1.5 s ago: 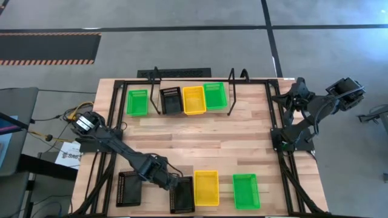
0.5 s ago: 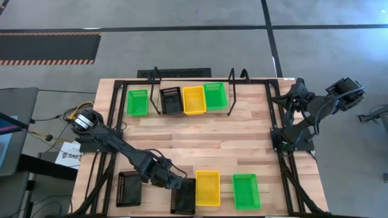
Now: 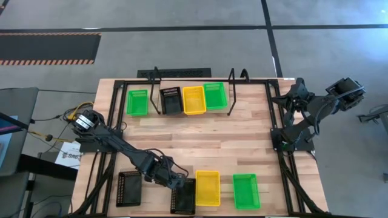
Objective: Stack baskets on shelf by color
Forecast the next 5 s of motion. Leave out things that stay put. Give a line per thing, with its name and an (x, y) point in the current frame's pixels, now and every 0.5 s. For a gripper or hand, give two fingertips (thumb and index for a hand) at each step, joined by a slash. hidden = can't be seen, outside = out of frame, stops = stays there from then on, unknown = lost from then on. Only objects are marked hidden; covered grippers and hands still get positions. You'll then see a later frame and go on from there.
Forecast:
black plastic basket: (183, 196) (181, 197) (179, 198) (178, 146) (171, 107) (169, 98) (170, 97) (170, 96) (171, 98) (172, 101) (172, 101)
robot's left gripper: (171, 183)/(175, 184) (174, 187)/(178, 188) (176, 182)/(176, 182) (169, 131)/(169, 131) (157, 90)/(157, 90) (162, 88)/(162, 88) (162, 88)/(162, 88) (159, 86)/(159, 86) (161, 88)/(161, 88) (164, 93)/(164, 93) (163, 89)/(165, 90)

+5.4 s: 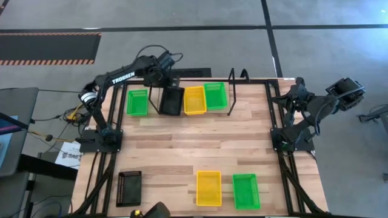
robot's left gripper: (165, 88)/(170, 88) (163, 74)/(169, 75) (166, 89)/(171, 91) (165, 120)/(171, 124) (157, 140)/(164, 143) (143, 153)/(150, 155) (117, 172)/(125, 172) (120, 172)/(127, 172) (129, 170)/(134, 175) (129, 168)/(131, 174) (134, 166)/(135, 169)

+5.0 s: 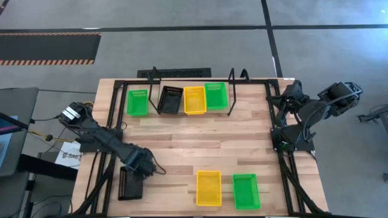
black plastic basket: (131, 183) (161, 171) (173, 114) (168, 104) (167, 100) (168, 99) (169, 100) (169, 101) (171, 100) (172, 96) (172, 94)
human hand: outside outside outside outside outside outside (150, 216)/(152, 212) (153, 213)/(156, 209) (154, 213)/(157, 207) (155, 210)/(155, 203) outside
robot's left gripper: (134, 166)/(135, 169) (156, 155)/(156, 155) (164, 98)/(164, 98) (173, 85)/(173, 85) (169, 85)/(169, 85) (171, 85)/(171, 85) (174, 88)/(174, 88) (175, 88)/(175, 88) (176, 87)/(176, 88) (173, 76)/(172, 80) (182, 78)/(182, 82)
robot's right gripper: (265, 99)/(265, 98) (266, 98)/(266, 98) (267, 98)/(267, 98) (267, 93)/(267, 93) (262, 90)/(263, 90) (253, 94)/(253, 94) (248, 97)/(248, 97) stops

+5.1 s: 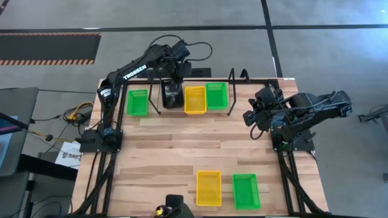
robot's left gripper: (182, 79)/(182, 83) (172, 74)/(172, 74) (175, 79)/(175, 79) (173, 77)/(173, 77) (175, 83)/(175, 83) (178, 88)/(178, 88) (176, 93)/(176, 93) (175, 100)/(175, 100) (173, 108)/(173, 108) (170, 99)/(170, 99) (155, 89)/(155, 89)

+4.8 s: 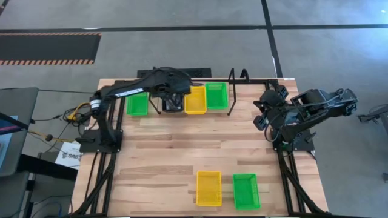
robot's left gripper: (165, 91)/(165, 91) (134, 97)/(134, 97) (128, 103)/(128, 103) (125, 99)/(129, 99) (123, 96)/(127, 95) (127, 98)/(131, 97) (133, 108)/(137, 108) (130, 104)/(134, 103) (125, 102)/(129, 102) (127, 107)/(131, 107) (129, 112)/(130, 112)

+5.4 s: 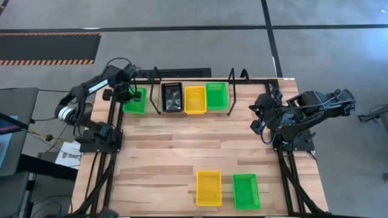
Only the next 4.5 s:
green plastic basket: (135, 100) (138, 102) (141, 105) (153, 115) (165, 131) (171, 144) (174, 154) (175, 159) (176, 152) (178, 145)
robot's left gripper: (126, 105)/(126, 105) (119, 92)/(119, 92) (132, 96)/(132, 96) (143, 113)/(143, 113) (159, 130)/(159, 130) (163, 156)/(163, 156) (164, 158)/(164, 158) (164, 164)/(164, 164) (165, 158)/(165, 158) (169, 149)/(169, 149)

